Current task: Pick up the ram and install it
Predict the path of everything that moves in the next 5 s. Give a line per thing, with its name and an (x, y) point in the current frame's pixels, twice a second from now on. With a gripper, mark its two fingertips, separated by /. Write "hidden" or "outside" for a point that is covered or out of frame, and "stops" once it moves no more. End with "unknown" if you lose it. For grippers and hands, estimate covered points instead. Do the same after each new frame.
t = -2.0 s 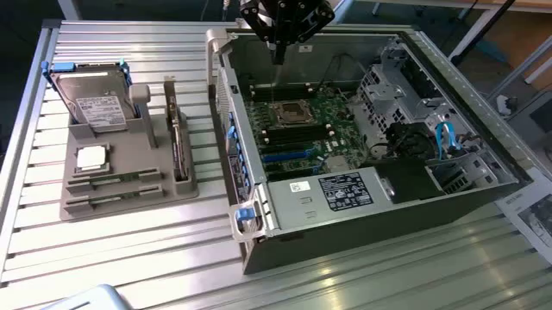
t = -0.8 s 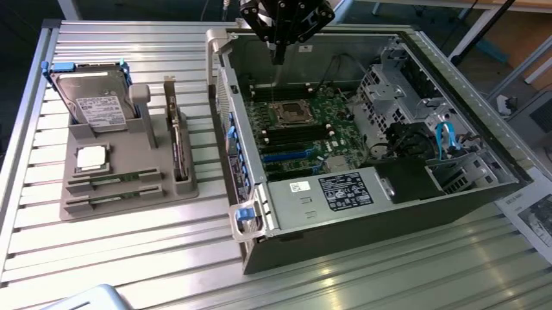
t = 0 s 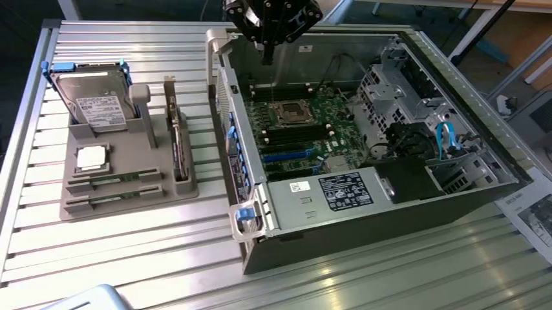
gripper: (247, 93)/(247, 93) (237, 92)/(237, 92) (222, 92)/(222, 92) (209, 91)/(209, 91) (197, 90)/(197, 90) (180, 90)/(180, 90) (164, 89)/(164, 89) (152, 88)/(152, 88) (138, 88)/(138, 88) (121, 87)/(121, 87) (108, 86)/(107, 86)

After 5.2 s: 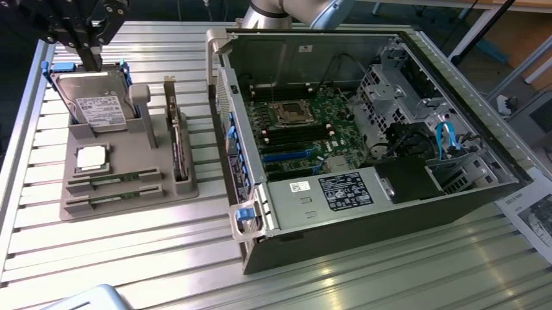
gripper: (102, 86)/(101, 86) (84, 85)/(83, 85) (67, 84)/(67, 84) (56, 83)/(56, 83) (55, 83)/(55, 83) (57, 83)/(57, 83) (65, 84)/(65, 84) (71, 85)/(71, 85) stops

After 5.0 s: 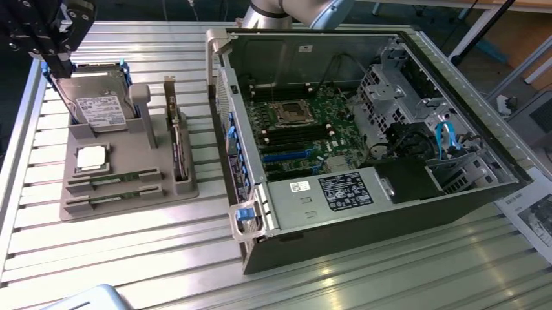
gripper: (75, 87)/(75, 87) (71, 92)/(71, 92) (67, 95)/(67, 95) (62, 102)/(62, 102) stops

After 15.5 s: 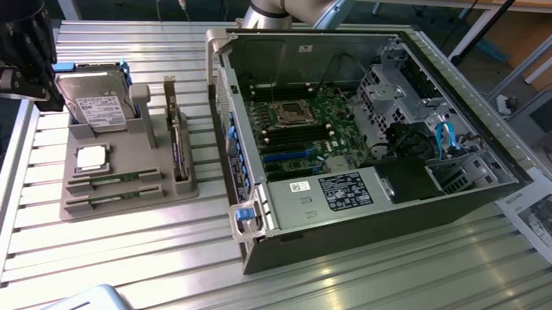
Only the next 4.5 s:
gripper: (55, 111)/(55, 111) (55, 111)/(55, 111) (56, 111)/(56, 112) (58, 118)/(57, 119) (60, 127)/(60, 127) (62, 133)/(62, 133) (64, 139)/(64, 139) (67, 146)/(67, 146) (70, 151)/(70, 151) (71, 154)/(71, 154)

